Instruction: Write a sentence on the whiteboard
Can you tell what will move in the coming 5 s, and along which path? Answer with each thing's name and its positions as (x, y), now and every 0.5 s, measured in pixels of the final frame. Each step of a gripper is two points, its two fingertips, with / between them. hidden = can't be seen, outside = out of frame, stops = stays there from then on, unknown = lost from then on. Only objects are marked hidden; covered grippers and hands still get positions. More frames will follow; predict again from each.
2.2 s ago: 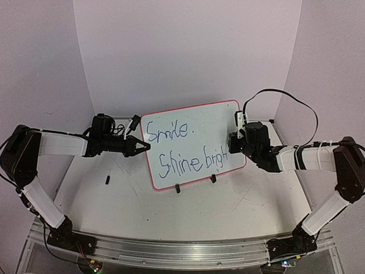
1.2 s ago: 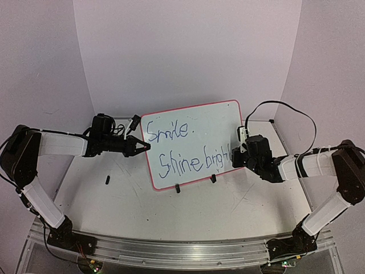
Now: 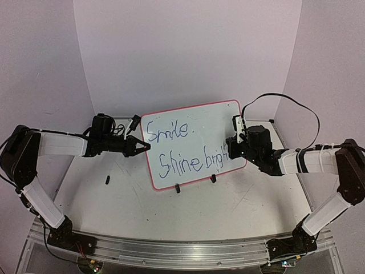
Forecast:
white marker pen: (233, 143) (234, 143) (241, 141) (243, 144) (243, 150) (243, 153) (244, 151) (248, 146) (257, 143) stops
robot's left gripper: (149, 147)/(149, 148) (149, 147)/(149, 148) (149, 147)/(149, 148) (149, 147)/(149, 148) (149, 147)/(149, 148) (149, 147)/(149, 148) (149, 147)/(150, 148) (149, 147)/(150, 148) (144, 153)/(148, 156) (127, 145)/(135, 149) (100, 164)/(111, 159)
robot's right gripper: (227, 140)/(229, 140) (229, 140)/(230, 140) (237, 137)/(239, 136) (240, 146)/(241, 146) (238, 150)/(239, 150) (240, 150)/(242, 150) (238, 149)/(240, 148) (247, 136)/(249, 136) (252, 142)/(253, 142) (255, 139)/(257, 139) (252, 141)/(254, 140)

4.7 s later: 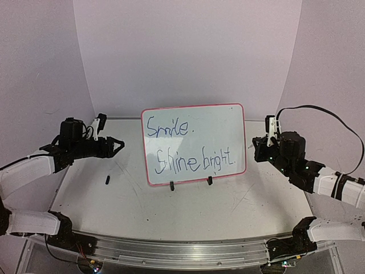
white marker pen: (258, 142) (255, 144) (254, 143) (249, 139) (228, 131) (195, 136) (178, 140) (172, 142) stops
black marker cap: (108, 180) (108, 180) (108, 180) (110, 173) (133, 165) (152, 162) (156, 162) stops
robot's left gripper: (113, 144)/(123, 144) (98, 174)/(110, 171) (102, 180)/(111, 180) (107, 179)/(109, 179) (127, 161)/(129, 161) (152, 160)/(153, 163) (156, 161)/(156, 163) stops
robot's right gripper: (254, 139)/(256, 139) (250, 142)/(252, 142) (249, 142)/(250, 142) (245, 141)/(247, 141) (223, 130)/(224, 130) (197, 134)/(198, 134) (168, 143)/(169, 142) (164, 142)/(165, 141) (164, 145)/(165, 145) (168, 141)/(169, 141) (165, 148)/(166, 147)

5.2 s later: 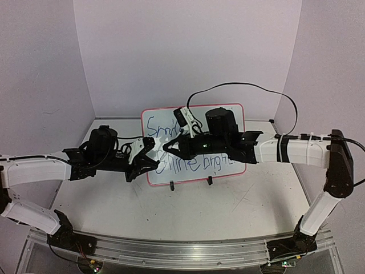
white marker pen: (170, 146) (167, 149) (163, 150) (158, 154) (154, 157) (158, 151) (147, 155) (118, 161) (121, 176) (123, 186) (123, 186)
black marker cap: (156, 164) (156, 166) (154, 164) (148, 168) (144, 171) (151, 166) (142, 174) (121, 179) (122, 190) (122, 197) (122, 197)
robot's left gripper: (156, 163)/(156, 166) (155, 165)/(156, 167) (154, 163)/(155, 165) (149, 167)/(150, 169) (143, 170)/(144, 172) (151, 165)/(153, 167) (144, 175)/(145, 176) (119, 179)/(121, 179) (121, 195)/(124, 195) (114, 184)/(129, 182) (84, 89)/(107, 85)
robot's right gripper: (164, 148)/(165, 148) (160, 153)/(161, 152) (156, 154)/(158, 153) (151, 159)/(152, 159) (145, 163)/(146, 163) (155, 152)/(172, 150) (214, 124)/(236, 122) (226, 119)/(249, 115) (237, 116)/(261, 113) (243, 117)/(267, 113) (270, 96)/(297, 96)

